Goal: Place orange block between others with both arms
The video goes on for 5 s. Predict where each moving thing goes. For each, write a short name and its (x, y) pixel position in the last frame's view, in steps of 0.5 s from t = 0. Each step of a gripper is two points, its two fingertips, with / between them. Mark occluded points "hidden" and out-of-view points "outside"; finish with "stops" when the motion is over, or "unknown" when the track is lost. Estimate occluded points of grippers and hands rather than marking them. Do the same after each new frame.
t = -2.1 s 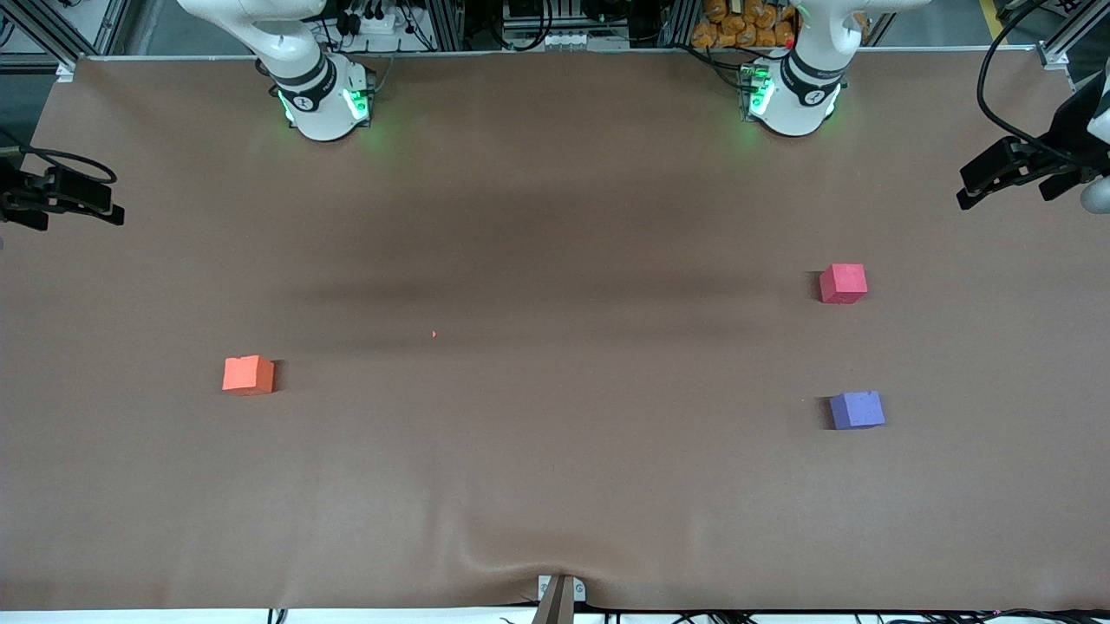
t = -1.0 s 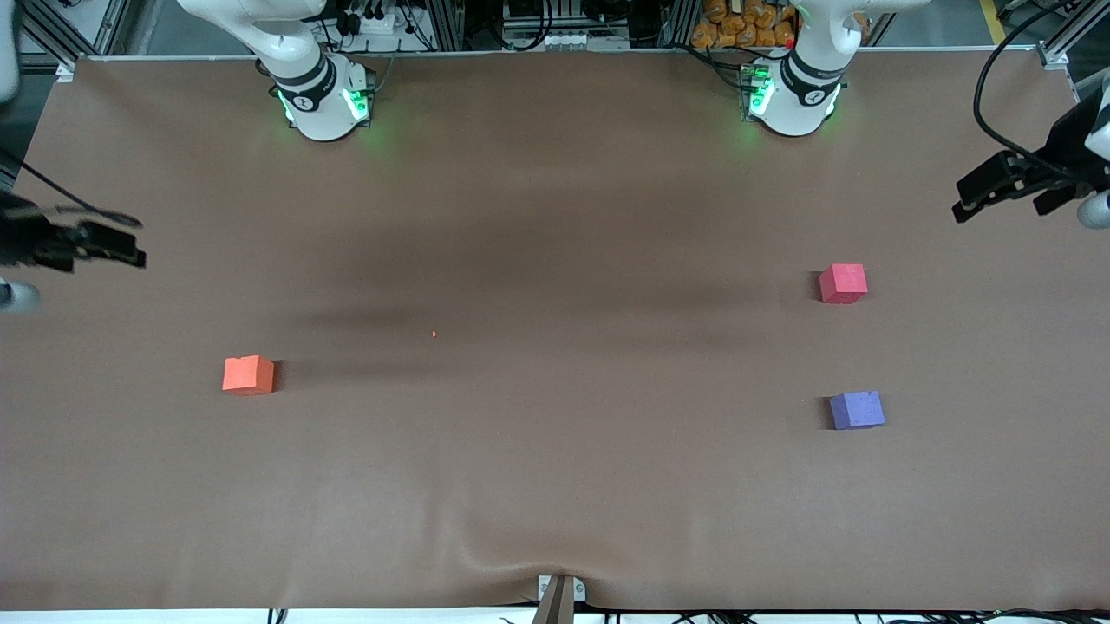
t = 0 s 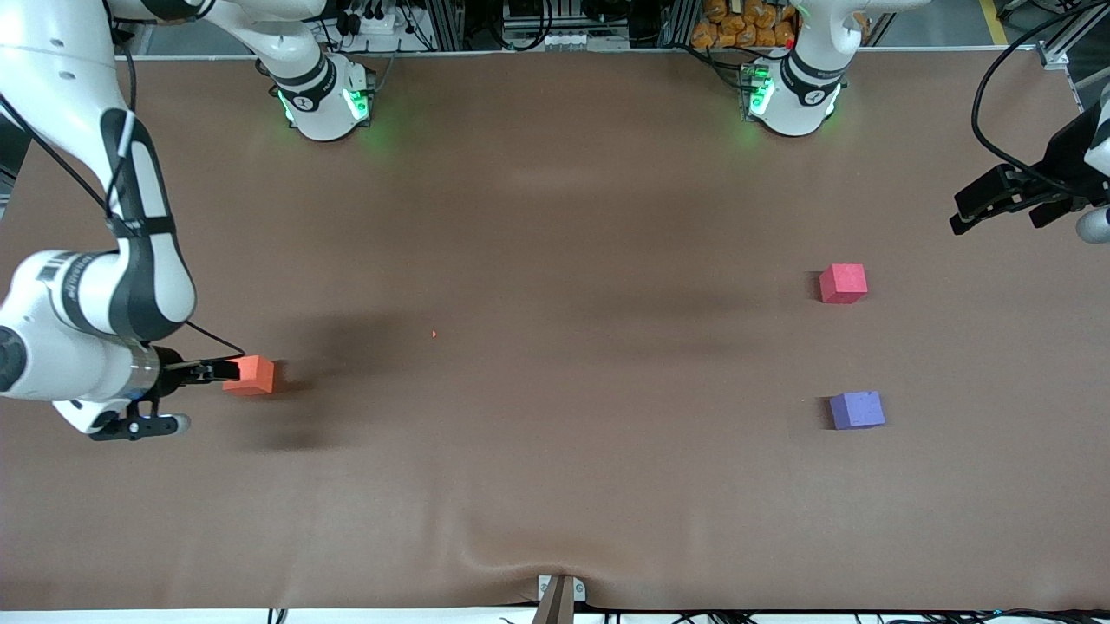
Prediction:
orange block: (248, 374) (248, 374) (249, 375) (250, 375) (254, 377) (284, 388) (329, 391) (461, 344) (544, 317) (581, 306) (593, 303)
robot's right gripper: (182, 379)/(233, 374) (204, 383)/(252, 378) (215, 383)/(260, 376) (223, 382)/(267, 374) (232, 380)/(262, 375) (236, 396)/(263, 390) (313, 396)/(342, 392) (446, 349)/(472, 346) (531, 316)/(556, 317) (567, 305)/(591, 306) (578, 297)/(614, 298)

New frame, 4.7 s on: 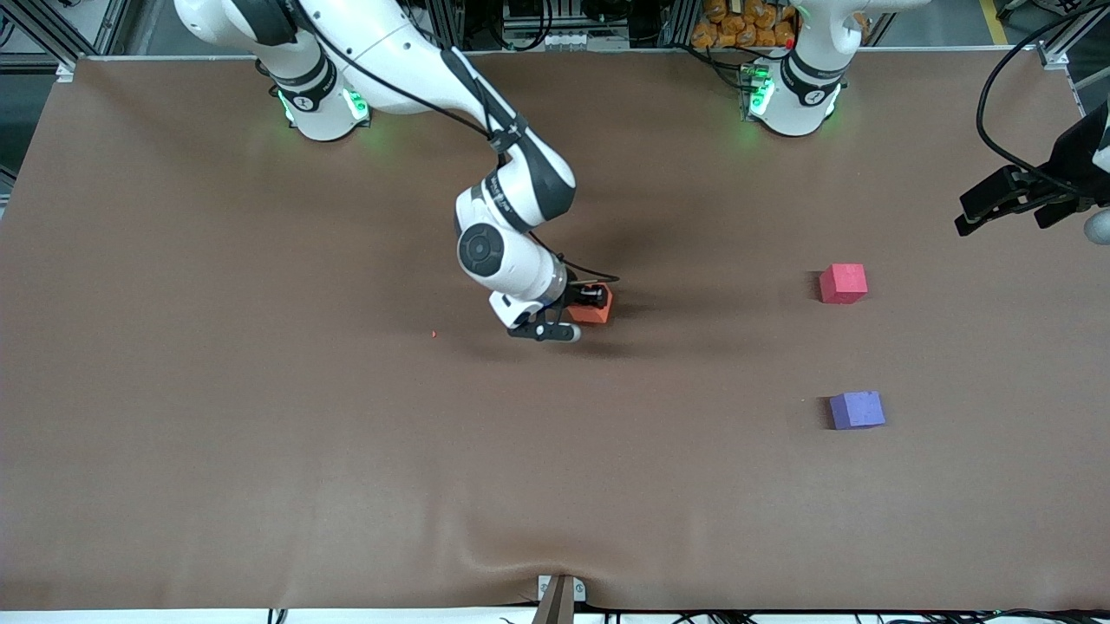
orange block: (590, 303) (594, 303) (598, 303) (602, 303) (602, 303) (602, 303) (602, 303) (602, 303) (605, 300) (614, 306) (688, 325)
robot's left gripper: (963, 229)/(1035, 221) (962, 229)/(1035, 221) (959, 230)/(1032, 222) (902, 255)/(972, 252) (768, 300)/(831, 295) (630, 310)/(685, 305) (599, 305)/(648, 302) (579, 299)/(624, 310) (583, 288)/(625, 301) (587, 289)/(618, 298) (649, 325)/(678, 329)
robot's right gripper: (575, 303)/(600, 303) (573, 300)/(615, 301) (502, 328)/(547, 333) (293, 304)/(347, 308) (103, 282)/(169, 279) (62, 260)/(131, 258) (70, 261)/(139, 258) (83, 259)/(152, 254) (81, 239)/(151, 234) stops

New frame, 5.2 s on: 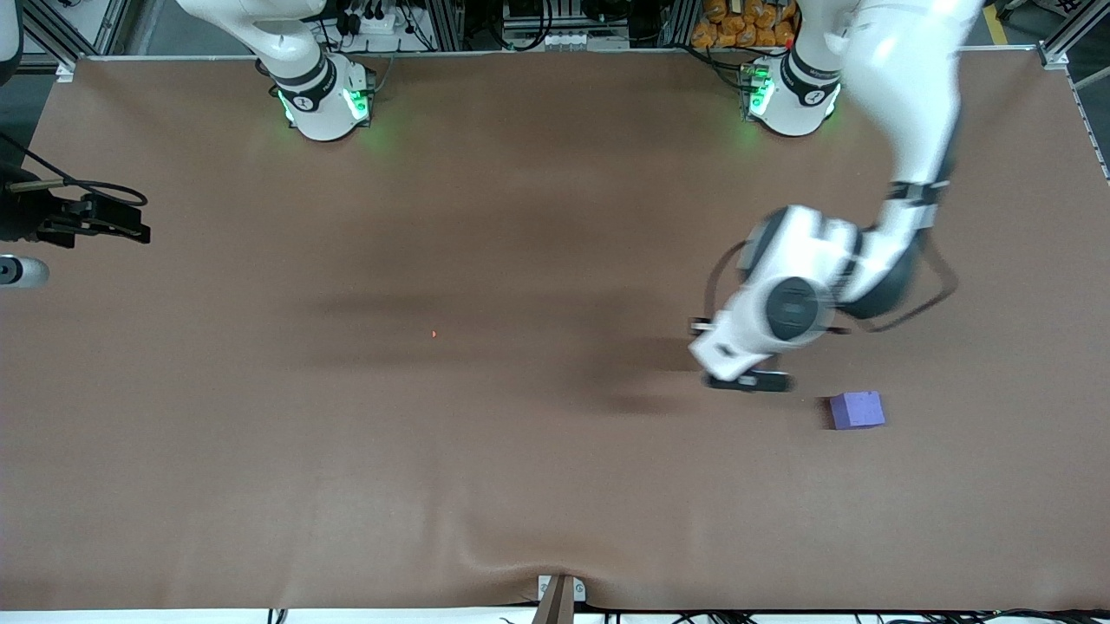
orange block: (737, 336) (829, 338) (842, 345) stops
robot's left gripper: (710, 332)/(741, 333) (819, 329)/(848, 326) (854, 337)/(880, 334) (842, 344)/(868, 342) (839, 343)/(864, 341) (847, 359)/(893, 355) (932, 354)/(992, 348) (1021, 268)/(1099, 259) (1006, 227)/(1078, 216) (977, 188)/(1048, 180) (942, 205)/(1016, 201)

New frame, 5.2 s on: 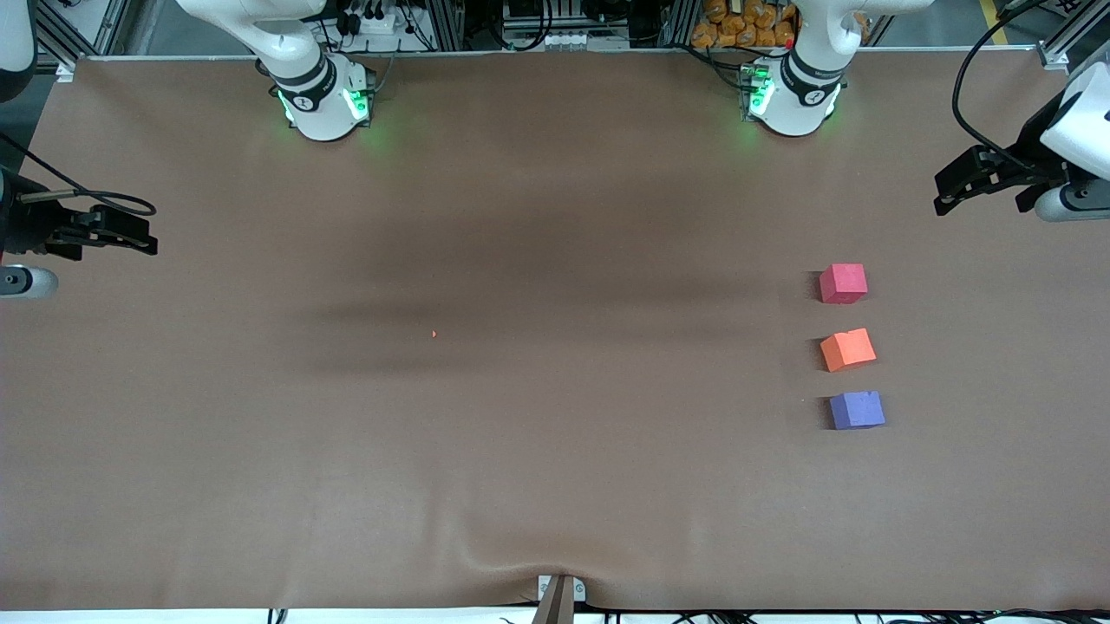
robot's left gripper: (941, 209)/(1015, 205) (942, 210)/(1017, 206) (946, 210)/(1021, 205) (952, 211)/(1027, 205) (955, 212)/(1030, 207) (957, 215)/(1032, 210) (958, 220)/(1034, 214) (956, 223)/(1031, 218) (952, 233)/(1027, 228) stops
robot's right gripper: (83, 253)/(152, 247) (86, 238)/(155, 233) (78, 220)/(146, 216) (64, 214)/(133, 211) (64, 214)/(133, 211) (60, 209)/(129, 206) (54, 190)/(125, 186) (56, 182)/(127, 178) (56, 181)/(126, 178) (56, 181)/(126, 178) (45, 201)/(117, 198)

